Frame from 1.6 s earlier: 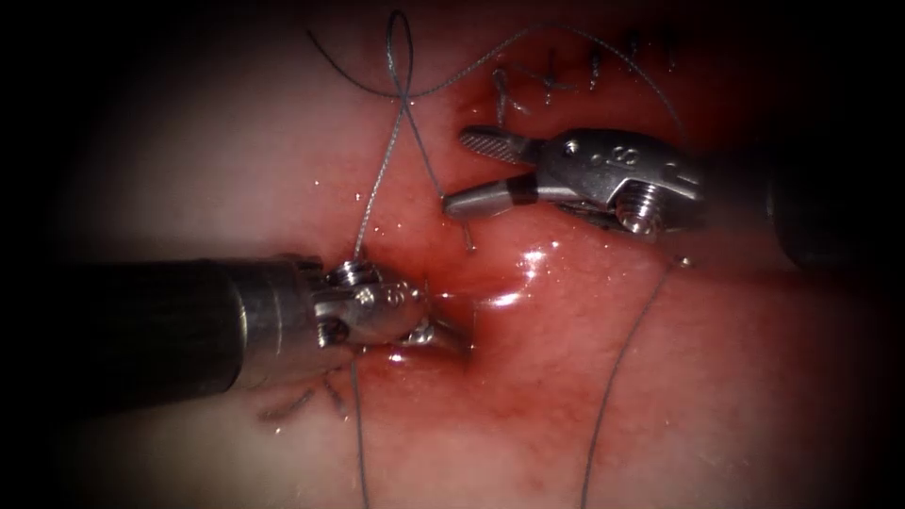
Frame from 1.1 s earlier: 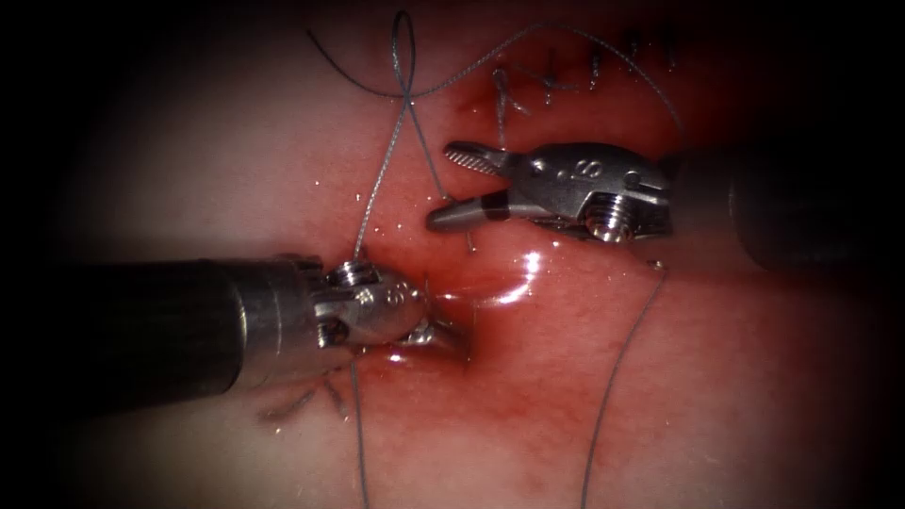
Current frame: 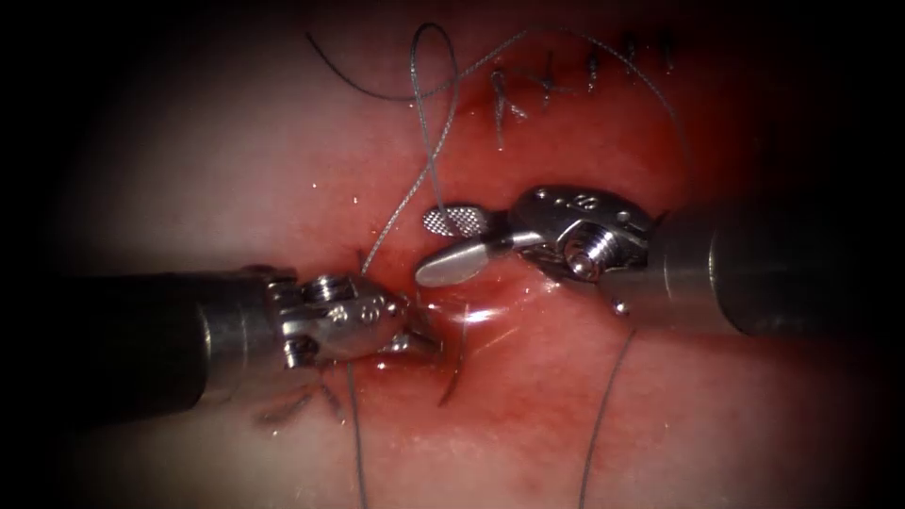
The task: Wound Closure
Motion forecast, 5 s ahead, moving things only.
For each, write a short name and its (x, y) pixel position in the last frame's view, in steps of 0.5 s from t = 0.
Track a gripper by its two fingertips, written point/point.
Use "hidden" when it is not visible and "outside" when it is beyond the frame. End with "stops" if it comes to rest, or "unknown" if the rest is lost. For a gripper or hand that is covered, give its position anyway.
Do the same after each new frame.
curved metal suture needle: (458, 320) (472, 294) (485, 274) (489, 263) (494, 262) (495, 255) (472, 218) (450, 180) (435, 136) (466, 186) (505, 228)
gray suture thread: (471, 229) (475, 226) (479, 223) (483, 221) (485, 223) (487, 228) (489, 237) (491, 245) (492, 247) stops
left gripper: (431, 317)/(441, 351) (448, 331)/(452, 366) (468, 344)/(467, 381) (484, 322)/(483, 377) (493, 303)/(494, 342) (498, 282)/(501, 303) (482, 249)/(486, 272) (467, 215)/(471, 240) (455, 175)/(460, 201) (477, 233)/(483, 258) (512, 296)/(516, 319)
right gripper: (424, 221)/(416, 277) (469, 177)/(461, 230) (505, 145)/(497, 195) (489, 172)/(476, 223) (501, 173)/(491, 223) (520, 169)/(514, 220) (529, 177)/(526, 231) (539, 186)/(537, 242) (550, 186)/(545, 238) (548, 188)/(542, 223) (533, 198)/(528, 217)

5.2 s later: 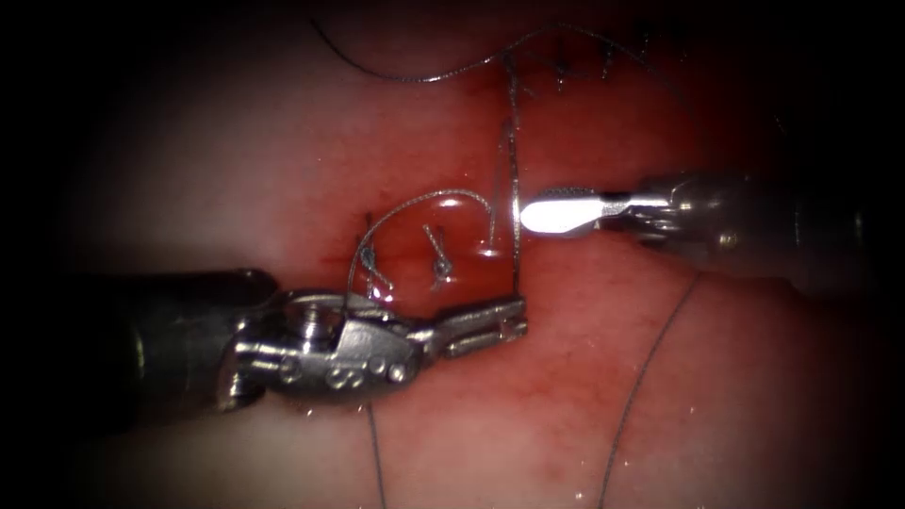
curved metal suture needle: (516, 226) (512, 228) (515, 232) (519, 234) (530, 236) (551, 222) (555, 219) (543, 236) (520, 214) (510, 196) (511, 193)
left gripper: (523, 304)/(526, 327) (523, 301)/(526, 323) (527, 302)/(531, 325) (533, 306)/(536, 330) (506, 273)/(519, 355) (473, 262)/(487, 349) (482, 282)/(482, 294) (497, 257)/(494, 267) (485, 256)/(480, 266) (481, 259)/(474, 270) (484, 262)/(477, 274)
right gripper: (526, 202)/(520, 218) (525, 201)/(520, 213) (507, 205)/(503, 216) (482, 219)/(478, 230) (485, 221)/(481, 231) (508, 192)/(505, 201) (512, 159)/(509, 174) (495, 167)/(492, 184) (476, 137)/(472, 158) (472, 112)/(467, 136) (481, 101)/(473, 125)

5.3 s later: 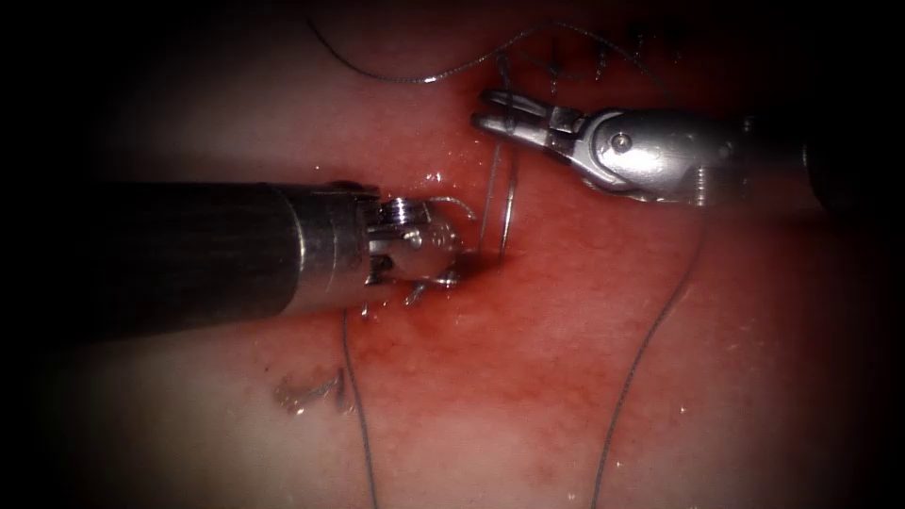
curved metal suture needle: (509, 195) (494, 206) (480, 217) (490, 217) (492, 216) (485, 216) stops
left gripper: (485, 262)/(478, 273) (481, 260)/(474, 271) (476, 258)/(470, 269) (450, 228)/(445, 281) (443, 232)/(443, 305) (463, 272)/(467, 336) (485, 317)/(489, 375) (491, 329)/(496, 384) (488, 344)/(492, 396) stops
right gripper: (482, 96)/(472, 120) (470, 113)/(459, 138) (458, 130)/(447, 155) (469, 149)/(459, 175) (470, 153)/(461, 177) (455, 153)/(449, 177) (441, 153)/(438, 177) (445, 142)/(441, 165) (445, 137)/(443, 158) (442, 135)/(439, 156) (441, 148)/(439, 165)

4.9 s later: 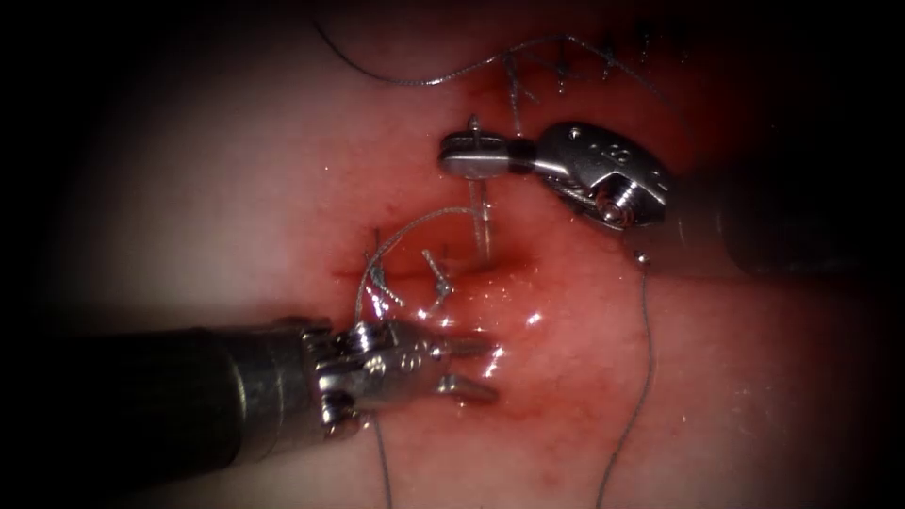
curved metal suture needle: (482, 221) (478, 223) (475, 236) (473, 277) (488, 282) (497, 255) (494, 244) (484, 270) (473, 363) (425, 414) (428, 459)
gray suture thread: (486, 254) (484, 256) (482, 257) (483, 264) (486, 262) (489, 254) (488, 253) (483, 257) (487, 264) (489, 269) (488, 274)
left gripper: (493, 346)/(498, 397) (482, 351)/(486, 400) (479, 356)/(485, 403) (457, 365)/(462, 412) (473, 347)/(476, 423) (515, 306)/(514, 420) (518, 288)/(519, 323) (509, 300)/(511, 323) (494, 387)/(493, 413) (417, 445)/(411, 472) (346, 507)/(339, 507)
right gripper: (441, 144)/(438, 163) (443, 161)/(440, 177) (437, 191)/(436, 205) (426, 245)/(424, 259) (460, 249)/(464, 273) (507, 198)/(522, 242) (543, 187)/(554, 230) (559, 186)/(569, 239) (559, 201)/(566, 282) (489, 275)/(499, 352) (471, 316)/(471, 330)

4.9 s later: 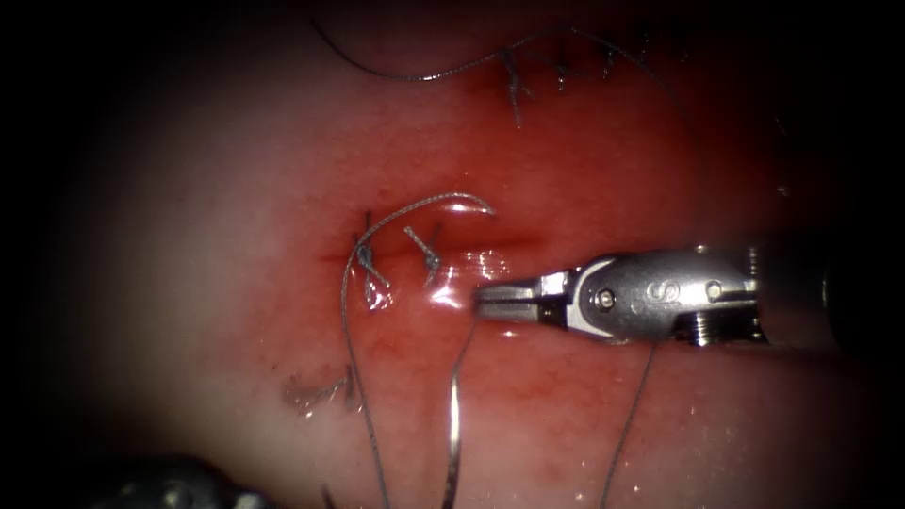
curved metal suture needle: (441, 460) (373, 456) (304, 442) (231, 392) (157, 341) (143, 331) (137, 327) hidden hidden hidden (74, 269)
gray suture thread: (489, 271) (483, 283) (475, 289) (459, 272) (443, 255) (438, 250) (422, 256) (408, 253) (400, 241) (399, 232) (400, 224)
left gripper: (346, 507)/(339, 507) outside outside outside (110, 421)/(105, 448) (114, 417)/(108, 441) (108, 408)/(104, 429) (83, 370)/(80, 389) (48, 314)/(47, 331) (50, 306)/(51, 324) (61, 310)/(63, 328)
right gripper: (477, 294)/(477, 308) (448, 402)/(447, 416) (428, 469)/(427, 488) (450, 373)/(445, 418) (471, 277)/(464, 348) (485, 301)/(480, 337) (403, 422)/(400, 438) (395, 417)/(390, 463) (479, 299)/(470, 397) (492, 272)/(485, 341) (486, 267)/(484, 289)

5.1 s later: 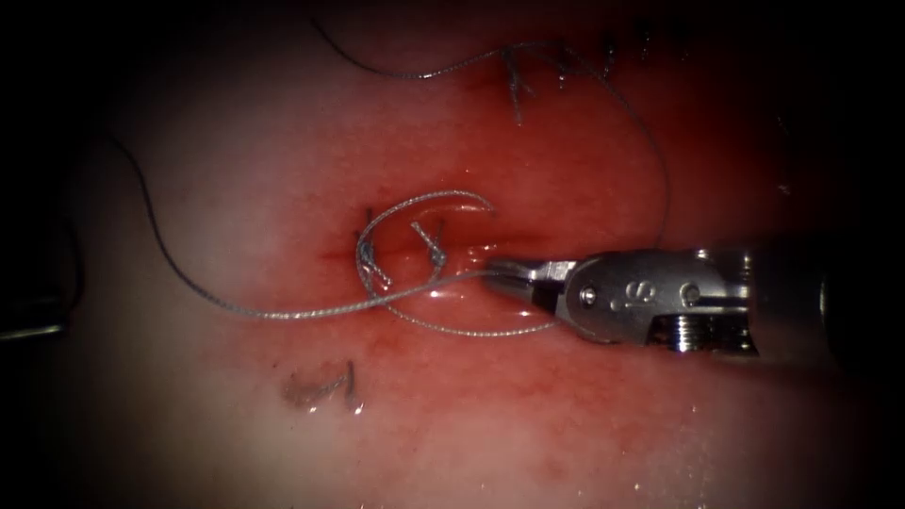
curved metal suture needle: (74, 269) (79, 259) (85, 260) (79, 236) (88, 234) (100, 238) (107, 239) (109, 240) (110, 240) stops
gray suture thread: (400, 222) (375, 245) (368, 280) (352, 296) (347, 300) (348, 298) (385, 293) (424, 295) (448, 302) stops
left gripper: (64, 311)/(65, 329) (69, 305)/(71, 324) (79, 301)/(79, 318) (76, 284)/(76, 300) (91, 278)/(92, 294) (107, 283)/(108, 298) (118, 287)/(119, 301) (122, 288)/(122, 301) (122, 288)/(122, 301) (126, 290)/(127, 302) (132, 291)/(133, 304)
right gripper: (485, 266)/(484, 279) (423, 407)/(420, 426) (318, 507)/(315, 507) (401, 396)/(421, 474) (474, 289)/(489, 387) (478, 273)/(482, 317) (457, 407)/(456, 422) outside outside outside (461, 267)/(493, 348)

